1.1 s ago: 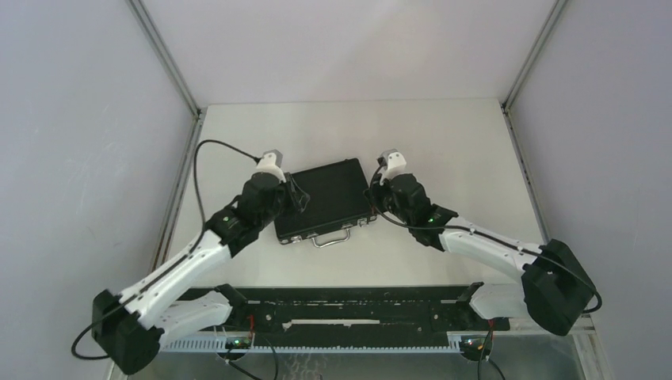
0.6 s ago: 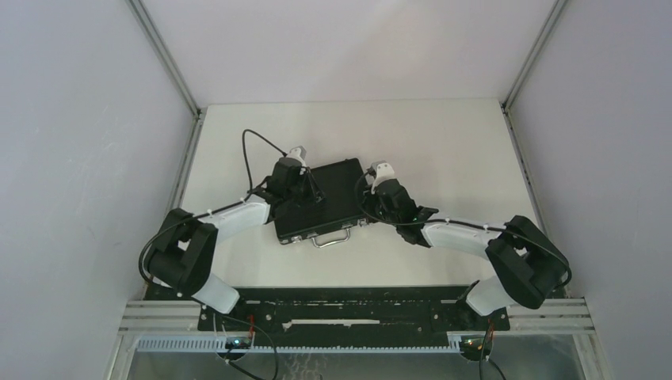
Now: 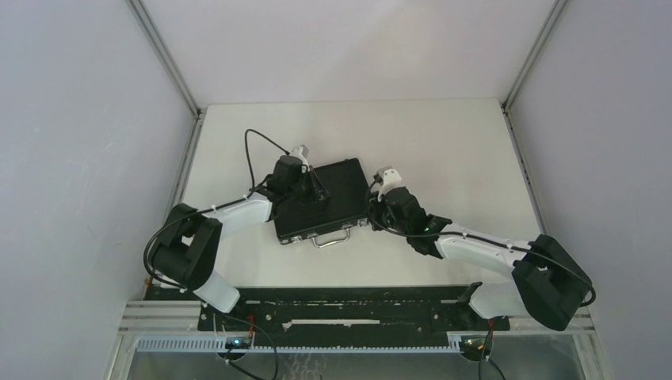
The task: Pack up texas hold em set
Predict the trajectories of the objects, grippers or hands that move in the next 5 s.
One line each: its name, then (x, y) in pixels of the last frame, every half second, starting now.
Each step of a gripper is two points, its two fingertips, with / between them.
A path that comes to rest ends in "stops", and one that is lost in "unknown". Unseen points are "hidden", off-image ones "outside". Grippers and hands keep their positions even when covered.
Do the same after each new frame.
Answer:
robot's left gripper: (328, 195)/(328, 195) (328, 195)/(328, 195) (325, 195)/(325, 195) (305, 199)/(306, 198) (302, 200)/(303, 199) (301, 200)/(302, 199) (274, 206)/(290, 197) (259, 209)/(279, 196) (257, 209)/(277, 195) stops
robot's right gripper: (366, 212)/(366, 212) (364, 227)/(364, 227) (351, 225)/(351, 225) (298, 228)/(298, 228) (295, 245)/(295, 245) (300, 248)/(300, 248) (314, 228)/(314, 228) (305, 241)/(305, 241) (289, 226)/(289, 226) (298, 219)/(301, 217) (344, 192)/(362, 184)

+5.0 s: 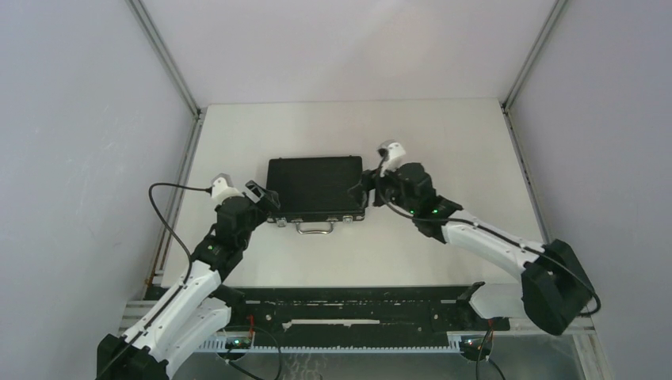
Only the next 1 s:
robot's right gripper: (349, 191)/(368, 182) (434, 188)/(460, 190) (441, 188)/(468, 192)

